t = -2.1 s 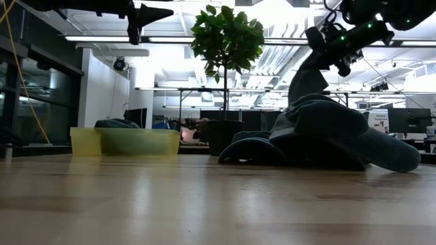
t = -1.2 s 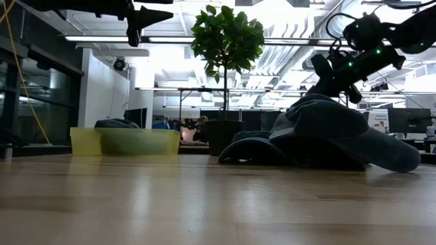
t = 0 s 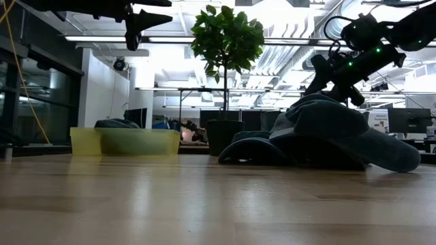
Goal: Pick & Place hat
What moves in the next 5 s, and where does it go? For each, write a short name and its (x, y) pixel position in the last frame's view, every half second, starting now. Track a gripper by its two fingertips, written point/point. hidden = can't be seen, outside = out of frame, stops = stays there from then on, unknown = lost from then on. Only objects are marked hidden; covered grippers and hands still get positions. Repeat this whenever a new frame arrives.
robot's left gripper: (172, 20)/(171, 6) (170, 25)/(171, 12) (171, 27)/(172, 13) (189, 40)/(190, 25) (207, 63)/(209, 49) (243, 73)/(247, 58) (262, 92)/(267, 76) stops
robot's right gripper: (304, 95)/(314, 102) (315, 96)/(328, 100) (325, 88)/(339, 91) (315, 79)/(328, 87) (322, 44)/(331, 57) (330, 37)/(337, 52) (331, 39)/(339, 54) (332, 67)/(336, 83) (338, 95)/(338, 107) (329, 106)/(330, 116) (328, 114)/(329, 118)

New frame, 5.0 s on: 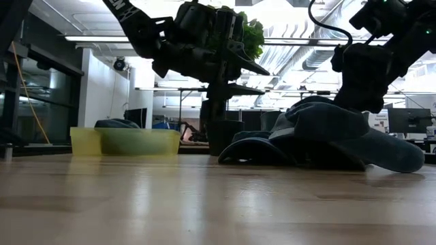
dark blue baseball cap: (352, 133) (357, 131) (360, 96) (340, 84) (320, 72) (313, 67) (326, 63) (316, 58) (295, 57) (277, 59) (275, 56)
robot's left gripper: (261, 90)/(266, 73) (260, 87)/(264, 69) (251, 84)/(255, 66) (244, 60)/(246, 43) (253, 49)/(255, 32) (253, 49)/(255, 32) (254, 57)/(257, 41) (255, 65)/(262, 34) (256, 63)/(263, 32) (256, 63)/(263, 31) (257, 59)/(262, 37)
robot's right gripper: (328, 114)/(329, 118) (329, 111)/(329, 111) (332, 80)/(332, 80) (309, 51)/(309, 51) (287, 50)/(287, 50) (294, 54)/(294, 54) (305, 52)/(305, 52) (297, 46)/(298, 46) (282, 42)/(282, 42) (270, 44)/(270, 44) (268, 43)/(268, 43)

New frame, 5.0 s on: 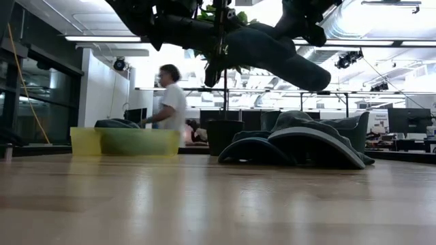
dark blue baseball cap: (275, 56) (275, 56) (255, 77) (238, 75) (178, 69) (152, 78) (141, 100) (140, 120) (137, 124) (134, 127) (132, 128)
robot's left gripper: (257, 59)/(262, 37) (259, 48)/(259, 47) (259, 47)/(259, 47) (246, 44)/(246, 44) (193, 46)/(193, 46) (164, 58)/(164, 58) (154, 78)/(154, 78) (156, 100)/(156, 100) (153, 109)/(153, 109) (145, 116)/(152, 110) (120, 117)/(133, 114)
robot's right gripper: (268, 43)/(268, 43) (269, 44)/(269, 44) (269, 39)/(273, 47) (305, 33)/(312, 45) (309, 34)/(315, 45) (305, 31)/(312, 42) stops

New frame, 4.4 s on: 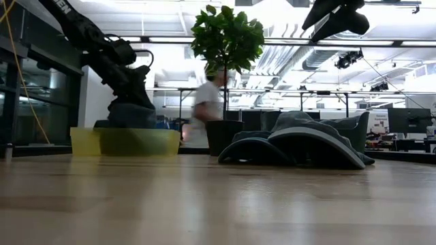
gray baseball cap: (319, 140) (319, 140) (319, 140) (319, 140) (319, 140) (319, 140) (318, 140) (317, 141) (316, 141) (314, 130) (312, 116)
robot's left gripper: (148, 114)/(153, 108) (125, 120)/(137, 115) (112, 111)/(125, 109) (126, 96)/(136, 88) (136, 81)/(143, 65) (144, 74)/(148, 56) stops
robot's right gripper: (303, 30)/(311, 41) (303, 30)/(311, 41) (304, 40)/(313, 50) (311, 69)/(322, 78) (314, 101)/(320, 106) (314, 117)/(319, 118) (310, 121)/(316, 126) (303, 120)/(309, 128) (300, 125)/(304, 131) (299, 119)/(299, 120) (305, 82)/(305, 82)

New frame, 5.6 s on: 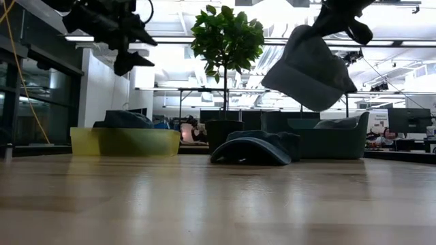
gray baseball cap: (310, 71) (313, 70) (313, 67) (310, 69) (311, 76) (306, 99) (310, 111) (315, 117) (317, 121) stops
robot's left gripper: (154, 65)/(156, 46) (165, 47)/(163, 25) (168, 42)/(166, 17) (167, 41)/(166, 16) (167, 40)/(165, 15) (166, 40)/(164, 15) (166, 40)/(164, 15) (166, 41)/(165, 15) (166, 41)/(165, 15) (166, 41)/(165, 16) (163, 45)/(163, 20)
robot's right gripper: (306, 40)/(306, 40) (311, 41)/(311, 41) (307, 39)/(307, 39) (304, 42)/(304, 42) (305, 51)/(305, 51) (297, 75)/(297, 75) (302, 90)/(302, 90) (310, 95)/(310, 95) (311, 111)/(311, 111) (300, 106)/(305, 108) (299, 98)/(310, 103)

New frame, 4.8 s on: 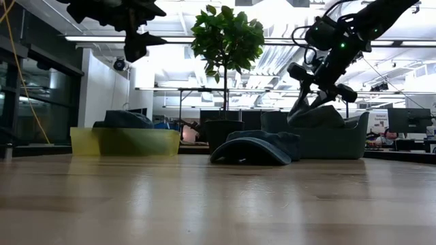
robot's left gripper: (165, 42)/(165, 17) (163, 46)/(163, 21) (163, 47)/(163, 22) (163, 47)/(163, 22) (163, 47)/(163, 22) (163, 47)/(163, 22) (163, 47)/(163, 22) (163, 47)/(163, 22) (163, 47)/(163, 22) stops
robot's right gripper: (298, 104)/(308, 109) (297, 81)/(307, 88) (289, 52)/(295, 64) (288, 53)/(289, 63) (276, 97)/(288, 107) (275, 125)/(291, 135) (274, 124)/(290, 134) (276, 126)/(291, 136) (271, 140)/(287, 150) (277, 145)/(278, 146) (275, 141)/(275, 141)

